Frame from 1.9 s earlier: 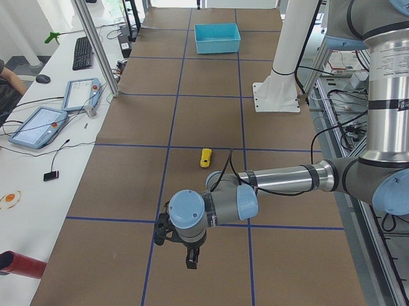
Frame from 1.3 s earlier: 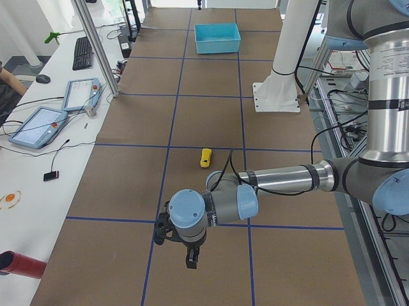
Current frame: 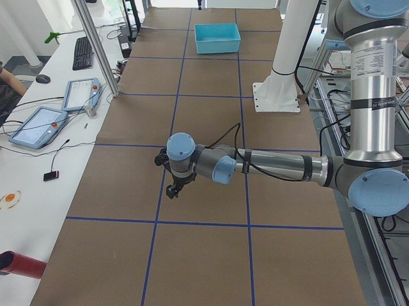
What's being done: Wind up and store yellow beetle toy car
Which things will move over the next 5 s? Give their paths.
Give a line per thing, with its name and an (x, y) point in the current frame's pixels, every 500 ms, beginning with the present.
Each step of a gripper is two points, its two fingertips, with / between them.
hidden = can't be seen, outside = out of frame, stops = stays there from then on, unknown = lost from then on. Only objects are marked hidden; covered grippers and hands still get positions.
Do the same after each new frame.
yellow beetle toy car: hidden hidden hidden (206, 157) (206, 157) (206, 157) (206, 157) (205, 157) (204, 156) (203, 155) (205, 149)
robot's left gripper: (176, 196)/(192, 181) (183, 173)/(200, 163) (191, 161)/(209, 155) (201, 151)/(218, 148) (205, 151)/(222, 150) (201, 155)/(218, 157) (199, 156)/(216, 159) (198, 157)/(214, 159) (199, 157)/(211, 159) (199, 154)/(207, 156) (199, 146)/(207, 147)

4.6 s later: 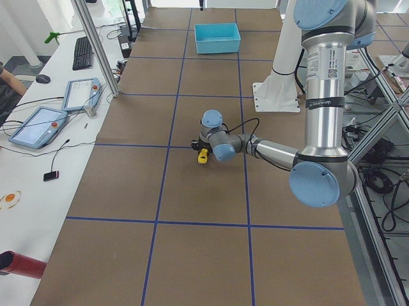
yellow beetle toy car: (203, 155) (205, 148) (206, 147) (208, 150) (210, 152) (209, 156) (208, 161) (208, 165) (207, 169) (206, 171) (206, 174)
robot's left gripper: (199, 153)/(207, 155) (199, 145)/(207, 146) (204, 145)/(212, 145) (206, 148)/(214, 148) (206, 150)/(214, 150) (205, 155)/(213, 156) (204, 159)/(212, 160) (204, 163)/(212, 164) (203, 167)/(211, 167) (202, 169)/(211, 170) (202, 172)/(210, 172)

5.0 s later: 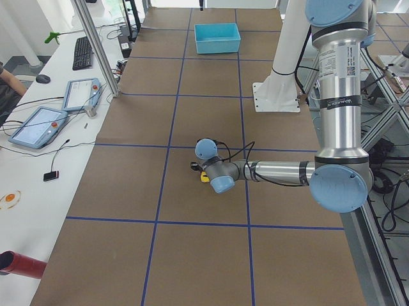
yellow beetle toy car: (206, 173) (206, 175) hidden hidden hidden (215, 119) (217, 103) stops
robot's left gripper: (202, 171)/(210, 172) (202, 173)/(211, 174) (202, 174)/(211, 175) (203, 175)/(211, 176) (198, 174)/(216, 175) (197, 174)/(215, 175) (197, 175)/(215, 176) (195, 178)/(213, 177) (183, 198)/(202, 191) (180, 225)/(196, 208) (181, 225)/(191, 202)
robot's right gripper: (201, 15)/(201, 9) (201, 15)/(201, 9) (201, 15)/(201, 9) (201, 15)/(201, 9) (201, 15)/(201, 9) (201, 15)/(201, 9) (200, 14)/(200, 9) (197, 13)/(196, 7) (191, 16)/(188, 10) (191, 27)/(186, 22) (196, 39)/(187, 35)

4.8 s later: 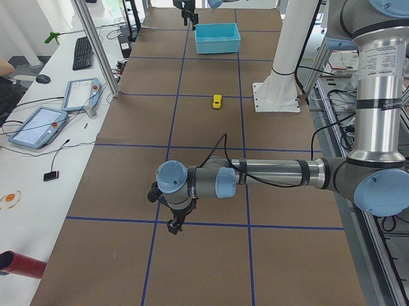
robot's left gripper: (180, 229)/(193, 208) (183, 218)/(187, 195) (180, 224)/(185, 200) (182, 228)/(185, 204) stops
robot's right gripper: (193, 34)/(186, 29) (201, 47)/(191, 45) (207, 59)/(194, 58) (220, 76)/(206, 74) (227, 84)/(213, 82) (226, 89)/(212, 89) (225, 94)/(211, 95) (224, 99)/(210, 100) (222, 100)/(208, 101) (223, 101)/(209, 101) (224, 102)/(212, 103)

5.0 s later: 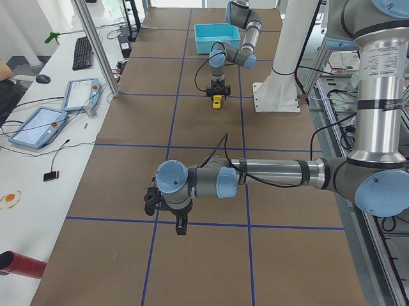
yellow beetle toy car: (217, 101) (212, 97) (202, 78) (198, 56) (193, 34) (194, 23) (200, 23) (203, 27) (203, 32) (203, 36) (203, 36)
robot's right gripper: (224, 102)/(212, 103) (218, 101)/(211, 101) (204, 80)/(197, 79) (196, 54)/(190, 52) (191, 33)/(186, 31) (201, 26)/(196, 25) (207, 28)/(202, 27) (206, 29)/(201, 28) (207, 29)/(199, 27) (205, 26)/(197, 23) (199, 9)/(195, 5)

